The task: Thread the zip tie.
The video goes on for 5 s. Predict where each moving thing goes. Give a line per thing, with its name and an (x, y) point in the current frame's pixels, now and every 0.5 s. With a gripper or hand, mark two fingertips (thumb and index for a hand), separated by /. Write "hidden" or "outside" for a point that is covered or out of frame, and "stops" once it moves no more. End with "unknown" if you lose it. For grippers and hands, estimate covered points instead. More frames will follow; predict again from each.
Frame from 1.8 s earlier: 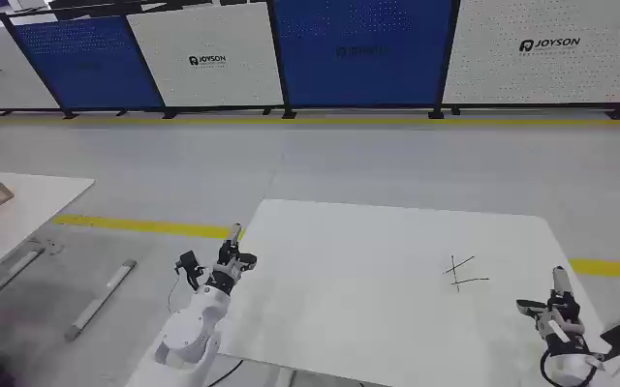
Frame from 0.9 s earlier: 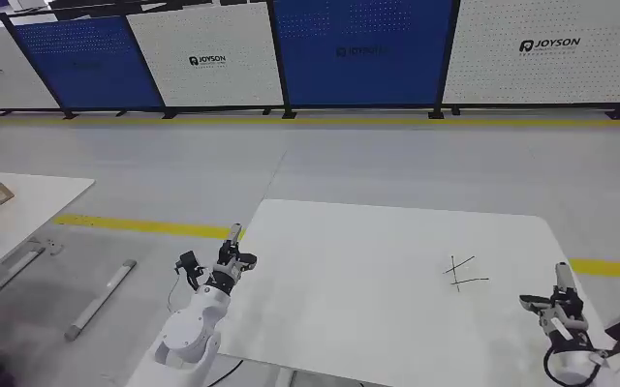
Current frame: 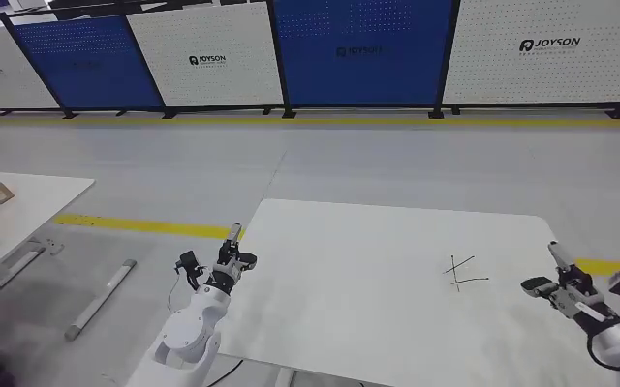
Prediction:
robot's right gripper: (552, 243)/(526, 280) (510, 224)/(512, 269) (510, 224)/(512, 269) (494, 242)/(504, 275) (491, 242)/(503, 276) (484, 249)/(498, 286) (478, 246)/(497, 286) (478, 245)/(501, 282) (473, 250)/(503, 285) (470, 257)/(499, 287) (472, 266)/(491, 285)

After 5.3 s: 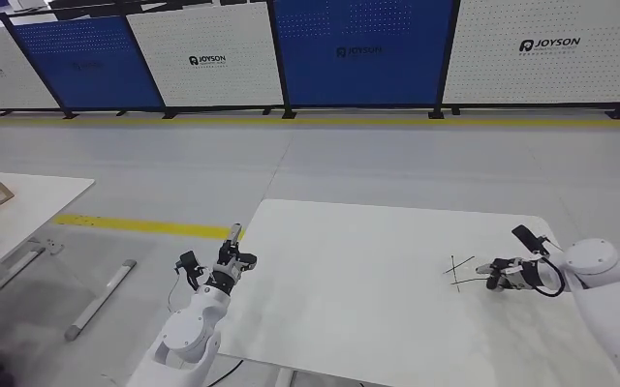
black zip tie: (471, 281) (471, 281) (471, 280) (477, 277) (482, 280) (480, 275) (466, 287) (462, 280) (453, 284) (475, 284) (489, 288)
black zip tie: (460, 264) (463, 263) (472, 258) (467, 258) stops
black zip tie: (455, 274) (458, 272) (470, 268) (470, 274) stops
robot's right gripper: (474, 268)/(488, 283) (479, 275)/(484, 280) (483, 274)/(483, 275) (486, 268)/(487, 268) (495, 271)/(495, 271) (493, 267)/(493, 267) (480, 278)/(480, 278) (478, 273)/(478, 274) (469, 281)/(469, 281) (496, 274)/(496, 274) (509, 290)/(509, 290)

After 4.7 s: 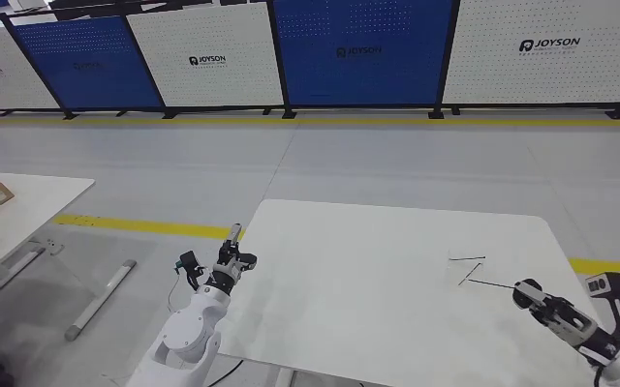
black zip tie: (491, 283) (487, 291) (487, 291) (468, 289) (449, 284) (437, 287) (434, 288) (425, 277) (425, 277) (411, 279) (398, 281)
robot's left gripper: (249, 255)/(237, 222) (249, 254)/(237, 222) (284, 264)/(279, 233) (287, 267)/(285, 236) (303, 280)/(307, 252) (329, 299)/(327, 270) (335, 304)/(334, 273) (335, 304)/(334, 273) (350, 316)/(351, 285) (362, 313)/(360, 277) (382, 324)/(389, 292)
robot's right gripper: (514, 284)/(514, 284) (509, 290)/(509, 290) (509, 290)/(509, 290) (497, 287)/(497, 288) (464, 282)/(464, 282) (462, 280)/(461, 280) (454, 287)/(454, 288) (443, 276)/(443, 276) (443, 277)/(443, 277) (443, 277)/(443, 277) (410, 279)/(410, 279)

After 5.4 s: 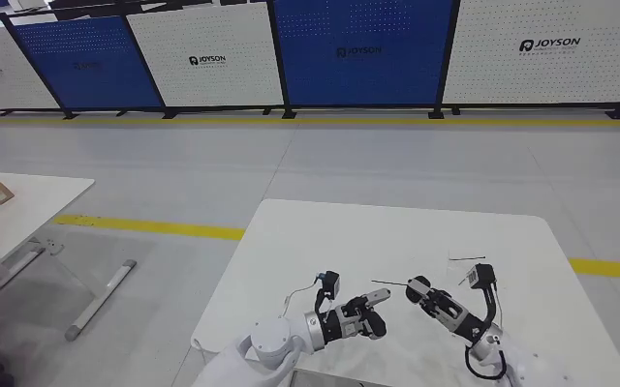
black zip tie: (390, 283) (383, 291) (383, 291) (383, 291) (383, 292) (384, 294) (387, 300) (390, 293) (384, 281) (375, 269) (373, 266)
robot's left gripper: (384, 322)/(389, 288) (382, 300)/(380, 265) (385, 303)/(386, 272) (390, 285)/(390, 280) (388, 290)/(388, 279) (391, 289)/(391, 289) (385, 291)/(385, 291) (389, 293)/(389, 292) (384, 264)/(383, 263) (380, 254)/(380, 253) (376, 269)/(376, 268)
robot's right gripper: (407, 281)/(407, 281) (398, 288)/(398, 288) (398, 288)/(398, 288) (398, 288)/(398, 288) (398, 288)/(398, 288) (398, 287)/(398, 287) (442, 286)/(429, 300) stops

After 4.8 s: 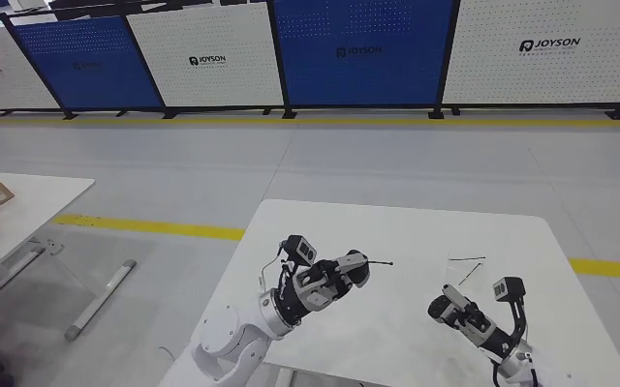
black zip tie: (370, 262) (377, 273) (384, 283) (387, 291) (389, 298) stops
robot's left gripper: (368, 254)/(367, 253) (380, 279)/(380, 279) (386, 281)/(386, 281) (383, 275)/(383, 275) (391, 293)/(391, 293) stops
robot's right gripper: (445, 287)/(431, 302) (445, 287)/(431, 302) (445, 287)/(431, 302) (445, 287)/(431, 302) (445, 287)/(431, 302) (451, 277)/(442, 295) (481, 246)/(492, 283) (479, 248)/(493, 284) (467, 236)/(495, 273) (461, 241)/(490, 276) (445, 241)/(480, 274)

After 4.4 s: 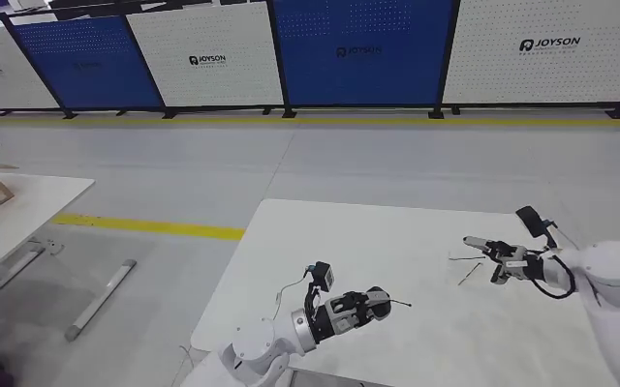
black zip tie: (467, 258) (467, 258) (467, 258) (467, 258) (467, 259) (469, 261) (475, 261) hidden (486, 266) stops
black zip tie: (470, 274) (470, 274) (470, 274) (470, 274) (470, 274) (472, 277) (479, 277) (481, 279) (487, 282) stops
clear plastic container: (464, 269) (464, 269) (464, 269) (464, 269) (464, 270) (467, 272) (472, 273) (474, 275) (480, 277) stops
robot's right gripper: (464, 239)/(492, 274) (444, 244)/(478, 276) (443, 240)/(478, 269) (442, 240)/(479, 265) (434, 250)/(475, 270) (438, 256)/(481, 275) (449, 250)/(491, 273) (445, 258)/(489, 277) (457, 259)/(502, 280) (472, 243)/(503, 268) (489, 241)/(510, 270)

